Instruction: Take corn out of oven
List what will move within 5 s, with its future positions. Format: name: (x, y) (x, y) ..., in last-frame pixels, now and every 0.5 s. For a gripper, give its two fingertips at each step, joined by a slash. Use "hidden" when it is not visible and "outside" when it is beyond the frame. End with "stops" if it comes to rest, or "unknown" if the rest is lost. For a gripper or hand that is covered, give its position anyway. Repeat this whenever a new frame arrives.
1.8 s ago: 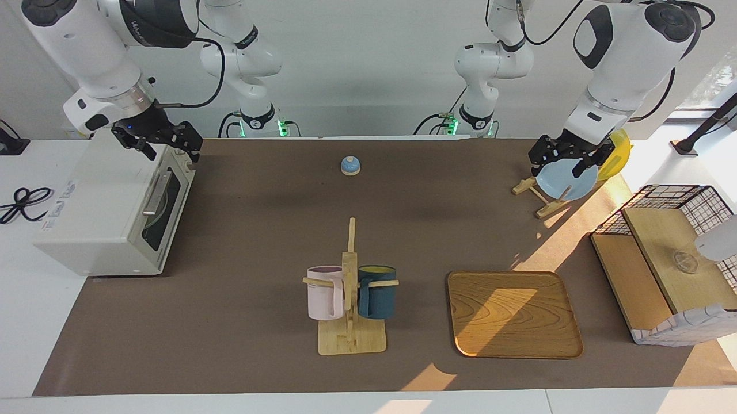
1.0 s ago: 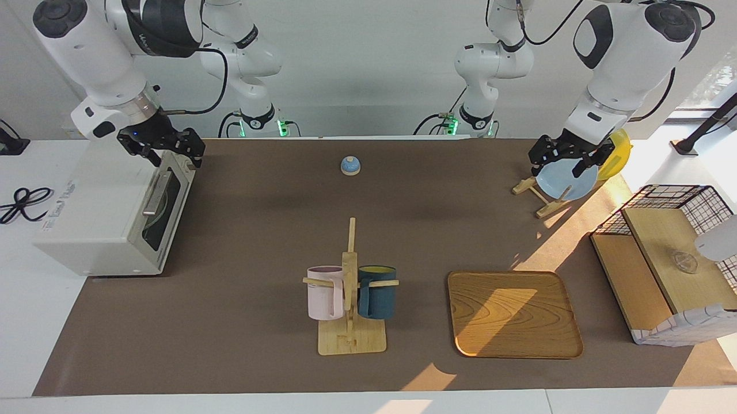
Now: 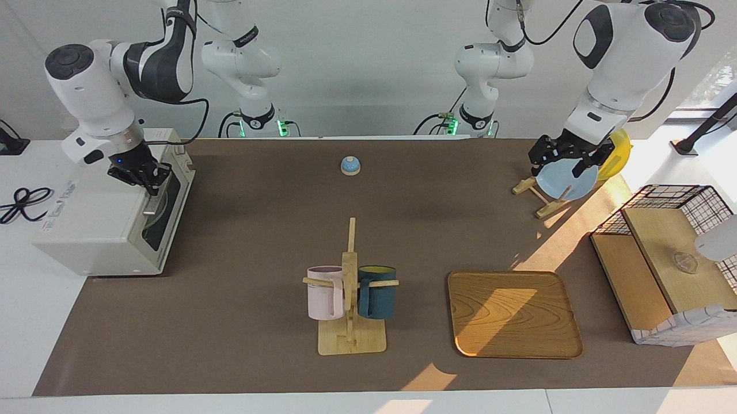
oven door with glass window: (167, 212) (177, 213) (186, 215) (196, 218) (201, 225) stops
light green plate: hidden hidden hidden (155, 208) (160, 208) (162, 208) (163, 208) (165, 209) (165, 209) (168, 209) (210, 215)
yellow corn cob: hidden hidden hidden (156, 205) (162, 206) (165, 206) (166, 206) (166, 206) (166, 206) (169, 207) (205, 211)
robot's right gripper: (154, 193)/(154, 193) (161, 197)/(162, 197) (197, 208)/(198, 208) (222, 225)/(222, 225) (232, 235)/(233, 235) (235, 237)/(235, 237) (236, 220)/(237, 220) (196, 209)/(215, 209) (193, 210)/(209, 210) (198, 210)/(206, 210) (240, 201)/(241, 201)

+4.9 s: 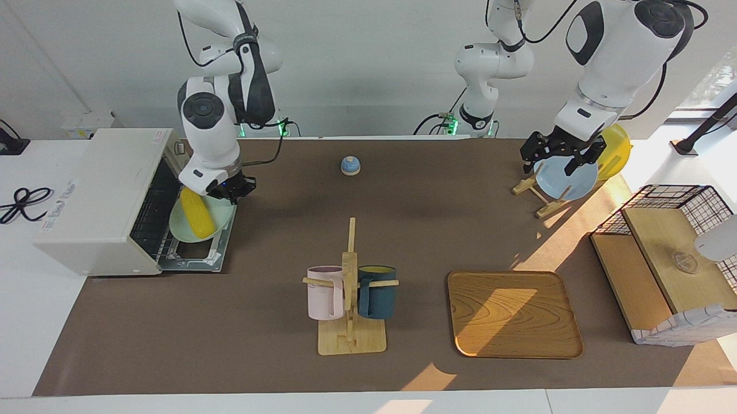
oven door with glass window: (201, 227) (201, 227) (201, 227) (201, 227) (201, 227) (201, 227) (201, 227) (193, 220) (180, 213) (167, 212) (167, 212)
light green plate: (201, 215) (282, 211) (307, 219) (329, 228) (343, 233) stops
yellow corn cob: (197, 212) (273, 211) (299, 218) (321, 226) (336, 231) (336, 231) (336, 231) (336, 231) (337, 233) (342, 237) (400, 244)
robot's left gripper: (529, 171)/(567, 172) (519, 179)/(557, 182) (525, 184)/(563, 186) (526, 188)/(563, 190) (490, 194)/(526, 198) (388, 204)/(421, 209) (331, 212)/(362, 215) (322, 227)/(352, 228) (323, 237)/(350, 236) (331, 241)/(348, 241) (383, 247)/(401, 245)
robot's right gripper: (233, 203)/(234, 202) (312, 204)/(313, 204) (366, 230)/(367, 230) (363, 228)/(373, 230) (274, 230)/(277, 230) (243, 236)/(243, 236) (235, 236)/(235, 236) (229, 231)/(229, 231) (175, 200)/(175, 200) (165, 187)/(165, 187) (191, 171)/(195, 171)

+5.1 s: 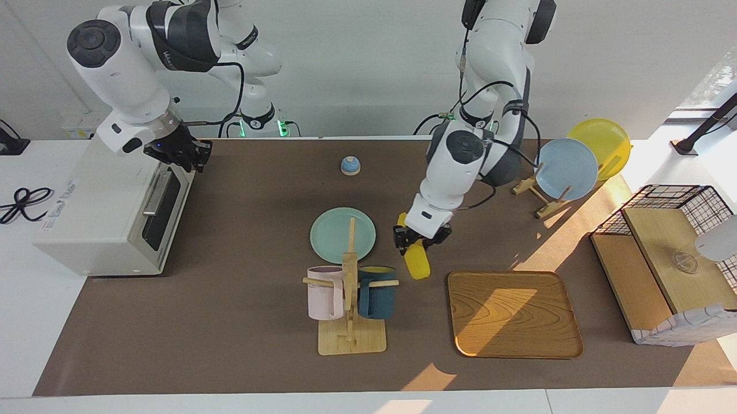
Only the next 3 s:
yellow corn cob: (412, 246) (504, 283) (516, 301) (522, 311) stops
robot's left gripper: (404, 255)/(422, 253) (499, 293)/(517, 291) (514, 317)/(532, 315) (510, 314)/(542, 312) (529, 286)/(565, 285) (539, 204)/(576, 203) (534, 159)/(570, 157)
robot's right gripper: (190, 169)/(199, 170) (171, 160)/(211, 160) (163, 160)/(203, 160) (163, 160)/(204, 161) (163, 160)/(204, 160) (151, 160)/(192, 160) (152, 160)/(193, 160)

